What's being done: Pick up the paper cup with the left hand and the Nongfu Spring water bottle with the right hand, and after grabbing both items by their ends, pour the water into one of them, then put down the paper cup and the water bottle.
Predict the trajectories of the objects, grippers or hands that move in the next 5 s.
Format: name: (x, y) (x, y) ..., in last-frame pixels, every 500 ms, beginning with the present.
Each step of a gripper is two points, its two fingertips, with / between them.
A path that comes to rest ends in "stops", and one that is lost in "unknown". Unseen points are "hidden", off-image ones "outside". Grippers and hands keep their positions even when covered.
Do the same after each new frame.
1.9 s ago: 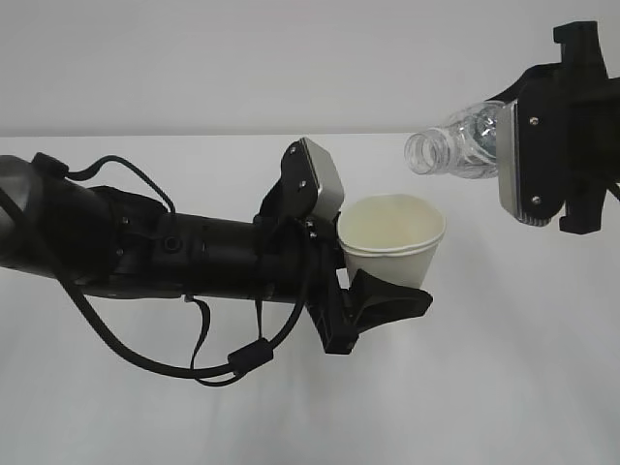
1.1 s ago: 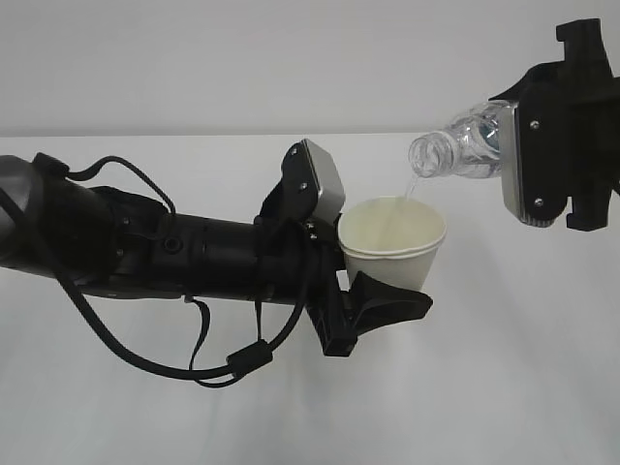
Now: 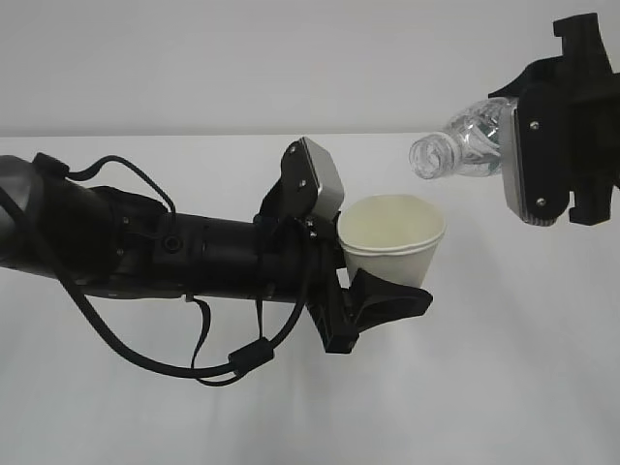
white paper cup: (390, 252) (390, 250) (390, 249) (390, 249) (390, 249) (390, 249) (390, 249) (391, 250) (399, 257) (401, 259) (402, 261)
clear plastic water bottle: (502, 133) (501, 120) (501, 120) (498, 123) (497, 124) (496, 124) (495, 126) (487, 129) stops
left gripper: (431, 298)/(412, 270) (431, 297)/(412, 268) (431, 296)/(412, 267) (431, 295)/(412, 266) (431, 294)/(412, 266) (431, 294)/(412, 266) (431, 294)/(412, 266) (431, 296)/(412, 268) (440, 305)/(421, 277) (443, 306)/(423, 278) (443, 309)/(424, 281)
right gripper: (489, 96)/(510, 164) (489, 83)/(510, 151) (487, 83)/(510, 151) (483, 85)/(509, 153) (481, 86)/(508, 154) (480, 87)/(508, 154) (478, 88)/(507, 156) (469, 90)/(500, 159) stops

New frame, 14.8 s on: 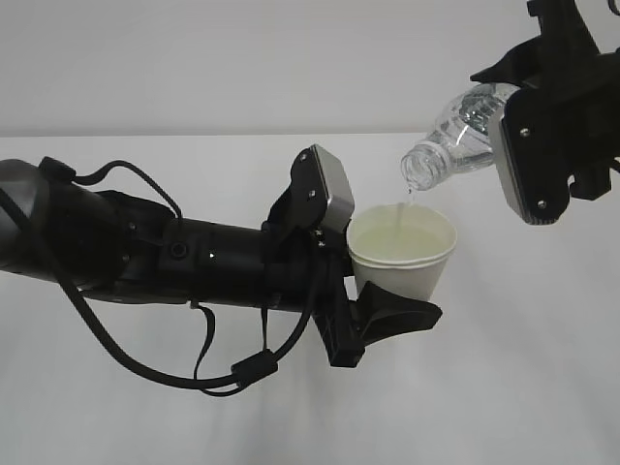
clear plastic water bottle: (490, 120) (490, 120) (489, 119) (487, 118) (484, 117) (481, 112) (480, 98) (484, 80) (500, 69) (516, 73) (528, 82)
right gripper: (471, 78)/(506, 147) (471, 78)/(506, 147) (471, 78)/(504, 147) (469, 78)/(501, 148) (466, 78)/(495, 148) (472, 75)/(488, 147) (486, 70)/(474, 141) (506, 75)/(458, 132) (524, 86)/(462, 118) (535, 101)/(467, 118) (544, 114)/(479, 129)

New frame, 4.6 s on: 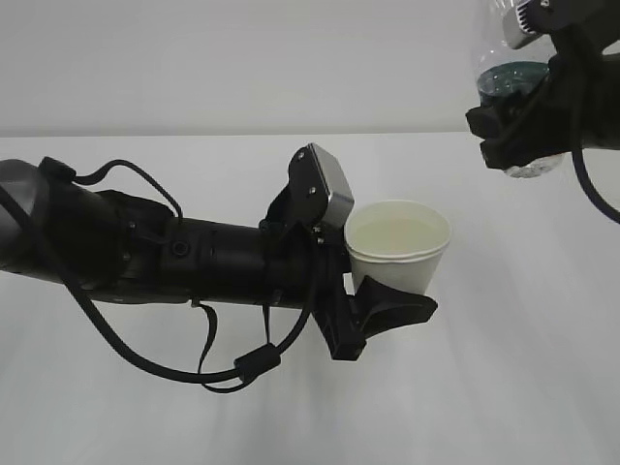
clear plastic water bottle: (517, 74) (529, 83) (542, 92) (554, 101) (565, 99) (567, 99) stops
right gripper: (536, 103)/(468, 118) (545, 116)/(480, 131) (555, 129)/(492, 143) (564, 143)/(504, 155) (573, 141)/(511, 152) stops

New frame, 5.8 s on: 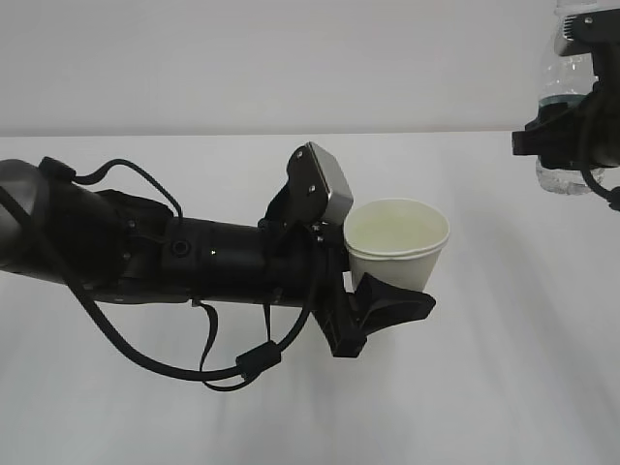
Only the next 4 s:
clear plastic water bottle: (570, 92) (571, 92) (572, 92) (572, 91) (567, 94) (553, 96) (546, 85) (552, 79) (558, 73)
right gripper: (575, 135)/(513, 142) (576, 135)/(514, 142) (576, 135)/(514, 142) (577, 134)/(515, 141) (574, 137)/(513, 147) (565, 138)/(506, 151) (563, 129)/(503, 137) (565, 127)/(505, 133) (568, 125)/(507, 129)

